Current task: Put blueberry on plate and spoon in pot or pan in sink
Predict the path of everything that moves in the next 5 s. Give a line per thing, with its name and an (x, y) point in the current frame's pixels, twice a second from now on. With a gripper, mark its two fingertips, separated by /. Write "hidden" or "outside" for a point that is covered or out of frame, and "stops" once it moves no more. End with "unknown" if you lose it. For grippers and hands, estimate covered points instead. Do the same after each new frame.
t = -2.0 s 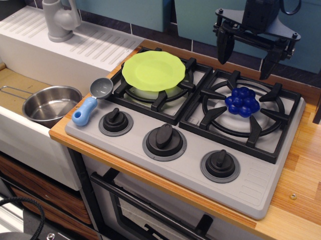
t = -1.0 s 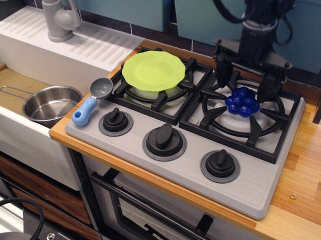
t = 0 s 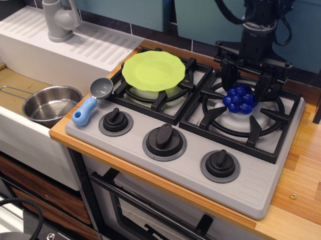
blue toy blueberry cluster: (240, 100) (235, 96) (225, 82) (207, 59) (188, 37) (170, 32) (155, 33) (157, 52) (159, 71) (160, 74) (160, 74)
black robot gripper: (227, 90)/(258, 101) (221, 86)/(252, 98) (213, 71)/(243, 85) (196, 49)/(223, 62) (180, 26)/(203, 40) (163, 23)/(183, 35) (148, 25)/(168, 37) (146, 31)/(169, 43) (144, 36)/(170, 50) outside outside

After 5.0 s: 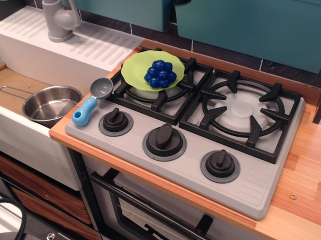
black robot gripper: outside outside (102, 38)/(128, 55) (68, 73)/(95, 93) (69, 89)/(99, 112) (72, 81)/(100, 105) (59, 74)/(84, 97) (58, 78)/(83, 100) (61, 87)/(86, 108) (65, 98)/(90, 117) (69, 107)/(94, 125)

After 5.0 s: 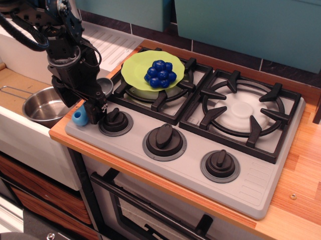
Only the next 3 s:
grey spoon with blue handle: (92, 101) (92, 101) (91, 102) (83, 87) (55, 69) (36, 64) (49, 67)
black robot gripper: (69, 107)/(94, 125) (75, 110)/(92, 123) (76, 108)/(88, 119) (68, 94)/(80, 104) (41, 76)/(51, 86) (24, 72)/(32, 82) (39, 74)/(46, 84)

